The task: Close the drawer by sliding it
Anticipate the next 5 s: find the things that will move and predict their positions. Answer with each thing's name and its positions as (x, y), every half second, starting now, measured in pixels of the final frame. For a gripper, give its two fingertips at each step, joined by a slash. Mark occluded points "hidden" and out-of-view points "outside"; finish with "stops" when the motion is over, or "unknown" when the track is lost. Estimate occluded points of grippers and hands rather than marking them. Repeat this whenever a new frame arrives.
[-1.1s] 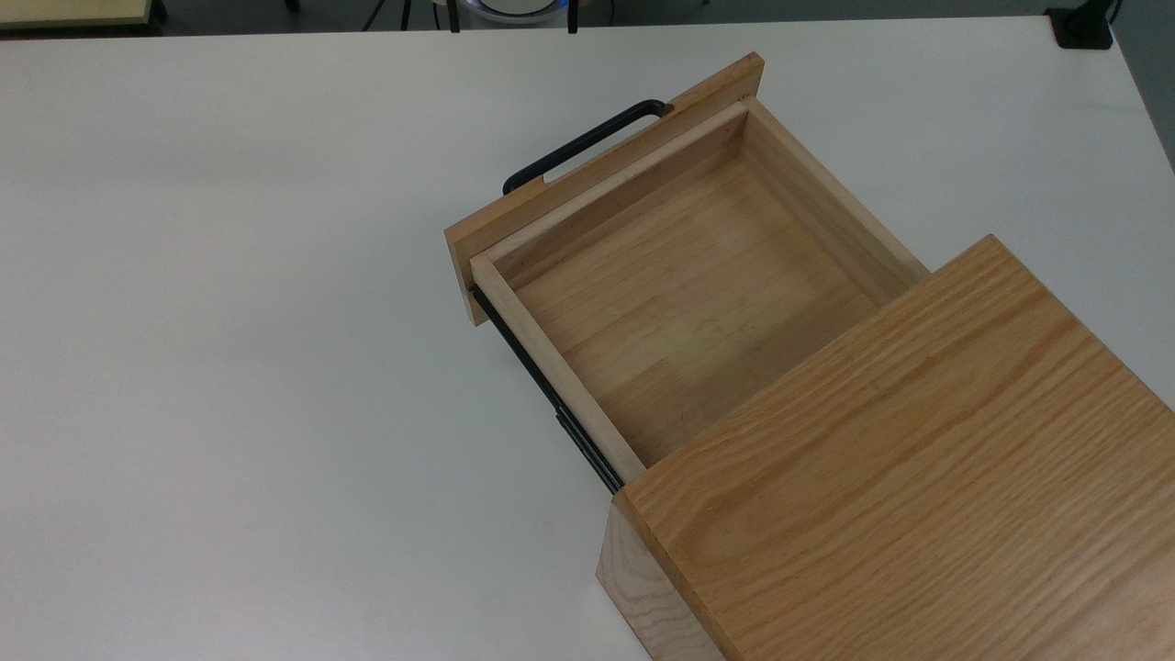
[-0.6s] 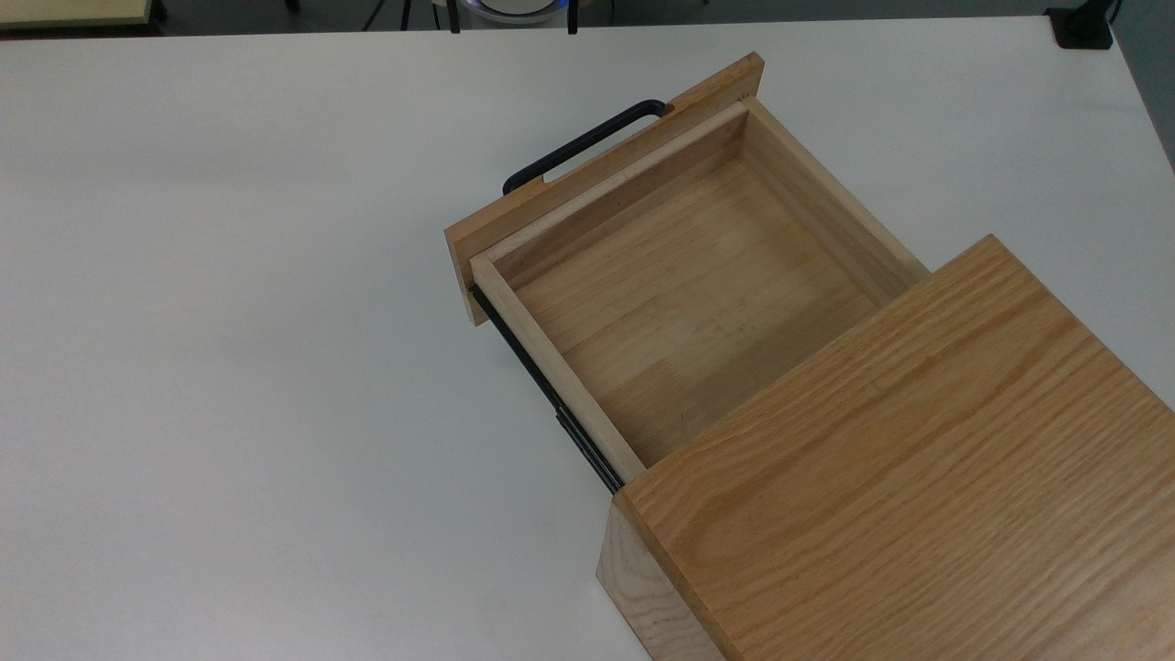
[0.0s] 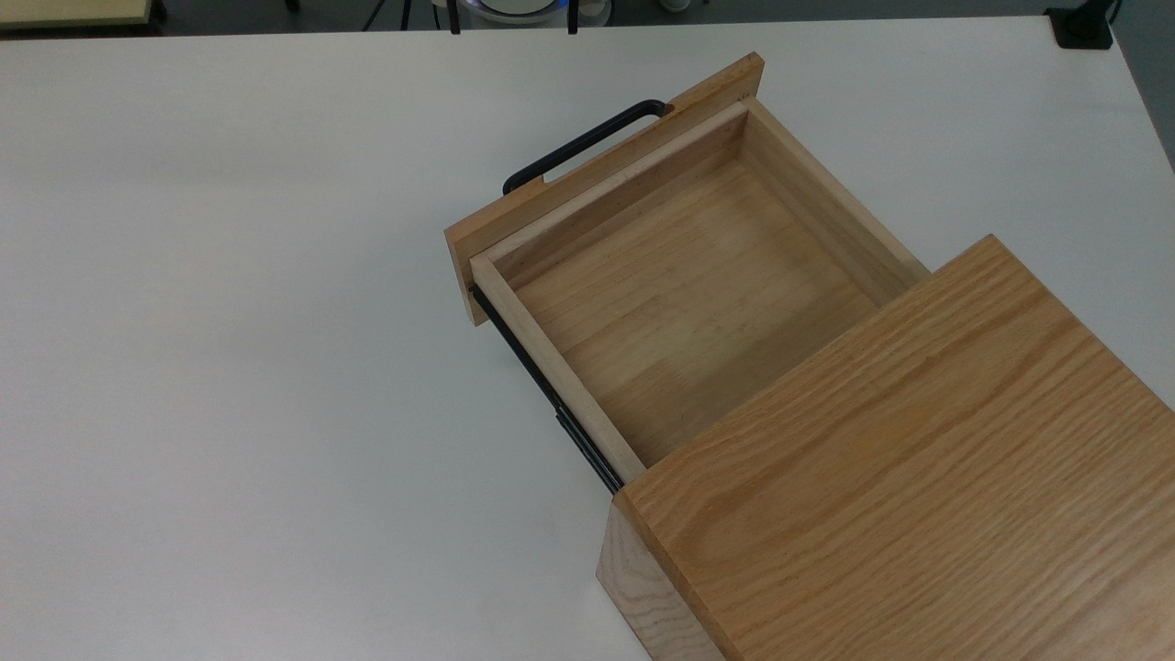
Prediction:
wooden drawer with black handle: (687, 279) (687, 279) (687, 279) (717, 314) (795, 401) (871, 486) (889, 505) stops
gripper: (463, 30)/(568, 31) (461, 47)/(562, 35) (521, 109)/(560, 101) (579, 188)/(580, 188) (641, 266)/(642, 266) (711, 347)/(711, 348) (701, 366)/(702, 366) (576, 232)/(593, 241) (469, 17)/(563, 54) outside/(543, 13) (429, 11)/(535, 13)

